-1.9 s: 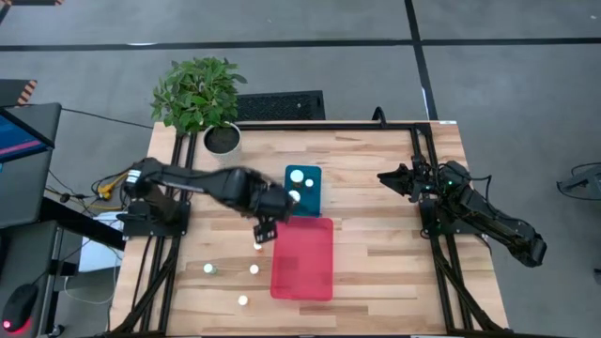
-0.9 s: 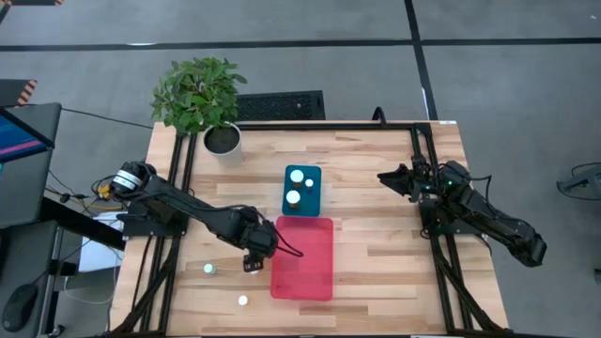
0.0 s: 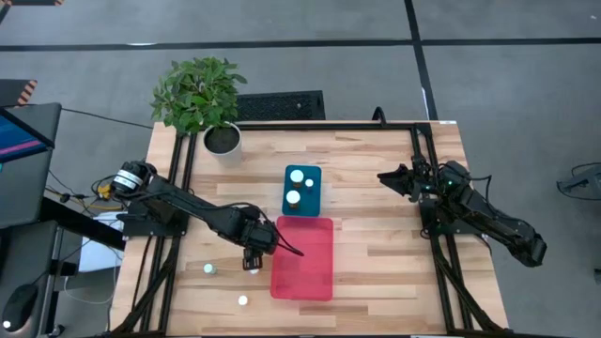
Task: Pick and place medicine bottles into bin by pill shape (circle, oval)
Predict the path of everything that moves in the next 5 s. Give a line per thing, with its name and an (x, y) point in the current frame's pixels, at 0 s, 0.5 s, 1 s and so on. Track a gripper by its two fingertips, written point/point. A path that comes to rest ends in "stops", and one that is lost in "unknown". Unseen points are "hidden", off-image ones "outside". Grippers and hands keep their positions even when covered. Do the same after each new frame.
robot's left gripper: (259, 236)/(260, 247) (259, 242)/(260, 248) (274, 206)/(276, 214) (303, 187)/(305, 195) (309, 191)/(309, 198) (310, 195)/(310, 202) (309, 195)/(309, 203) (312, 190)/(311, 204) (292, 179)/(293, 197) (252, 189)/(258, 205) (250, 198)/(254, 214)

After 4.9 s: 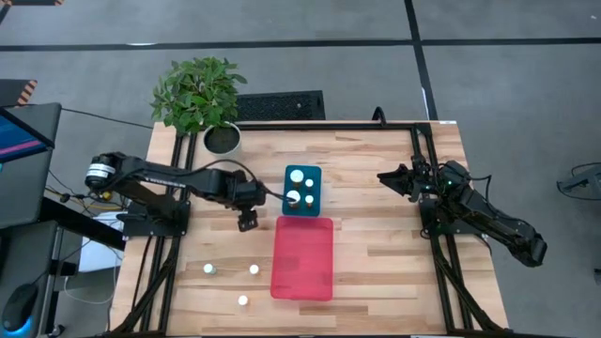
small white-capped medicine bottle: hidden hidden hidden hidden hidden (310, 213) (318, 223) hidden hidden hidden (316, 232)
robot's left gripper: (251, 197)/(255, 212) (251, 201)/(253, 216) (251, 204)/(253, 216) (251, 210)/(252, 216) (271, 201)/(273, 207) (312, 210)/(313, 217) (318, 224)/(318, 231) (318, 226)/(318, 233) (316, 229)/(315, 235) (319, 224)/(318, 238) (290, 224)/(289, 241)

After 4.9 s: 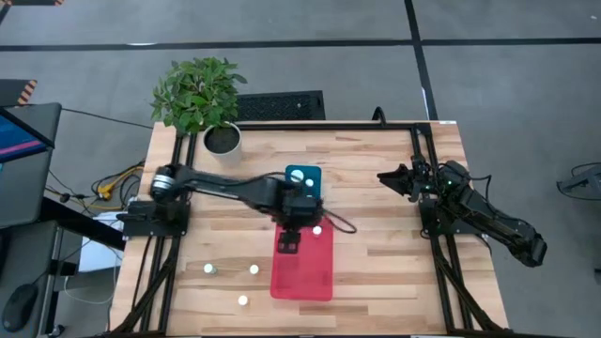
robot's left gripper: (299, 220)/(298, 236) (261, 254)/(259, 273) (256, 258)/(255, 279) (256, 259)/(256, 276) (258, 265)/(257, 273) (257, 254)/(257, 262) (290, 211)/(291, 219) (298, 224)/(299, 231) (295, 226)/(295, 234) (295, 226)/(295, 238) (290, 220)/(289, 236)

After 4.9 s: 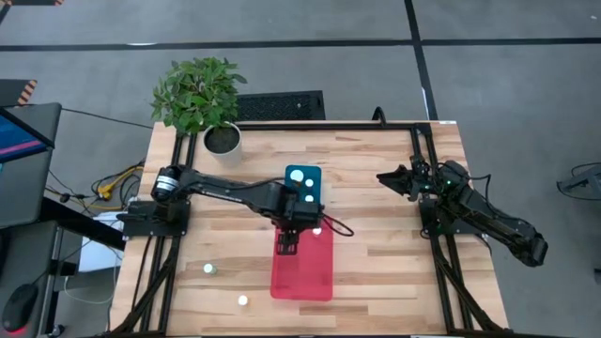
white-capped bottle of green pills: (210, 269) (210, 269) (210, 269) (210, 269) (210, 269) (210, 269) hidden (272, 234) hidden hidden hidden
robot's left gripper: (295, 221)/(294, 237) (238, 239)/(240, 256) (207, 261)/(211, 280) (210, 261)/(213, 280) (208, 260)/(210, 274) (212, 267)/(212, 273) (234, 259)/(235, 266) (269, 219)/(271, 227) (290, 229)/(291, 237) (289, 237)/(289, 245) (288, 241)/(287, 249)

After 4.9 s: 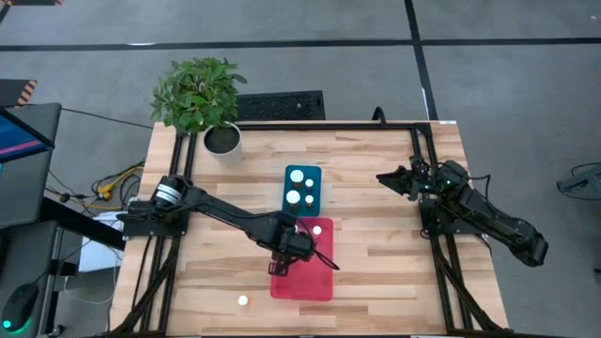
robot's left gripper: (289, 241)/(288, 249) (289, 242)/(287, 251) (289, 239)/(287, 251) (258, 253)/(256, 273) (246, 288)/(241, 312) (249, 291)/(243, 314) (247, 291)/(242, 308) (246, 295)/(244, 302) (238, 278)/(237, 286) (287, 223)/(287, 231) (311, 232)/(310, 240)

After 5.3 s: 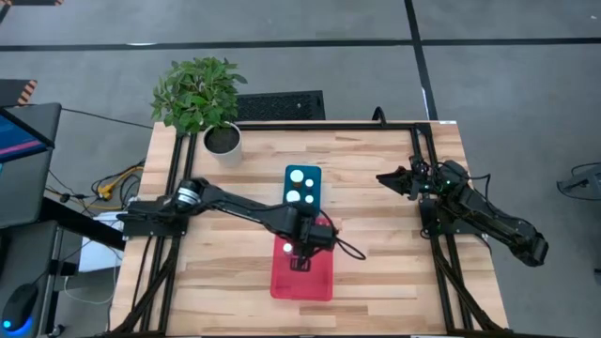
robot's left gripper: (310, 239)/(309, 246) (307, 242)/(306, 250) (308, 244)/(307, 251) (309, 243)/(307, 253) (308, 238)/(306, 252) (286, 188)/(288, 205) (230, 166)/(235, 183) (229, 208)/(225, 222) (221, 213)/(214, 224) (230, 213)/(226, 225) (230, 207)/(227, 220)
robot's right gripper: (380, 180)/(377, 178) (380, 180)/(377, 178) (380, 180)/(377, 178) (380, 180)/(377, 178) (380, 180)/(377, 178) (381, 178)/(378, 177) (416, 172)/(408, 162) (409, 174)/(404, 162) (397, 180)/(392, 169) (388, 185)/(385, 175) (382, 182)/(380, 173)

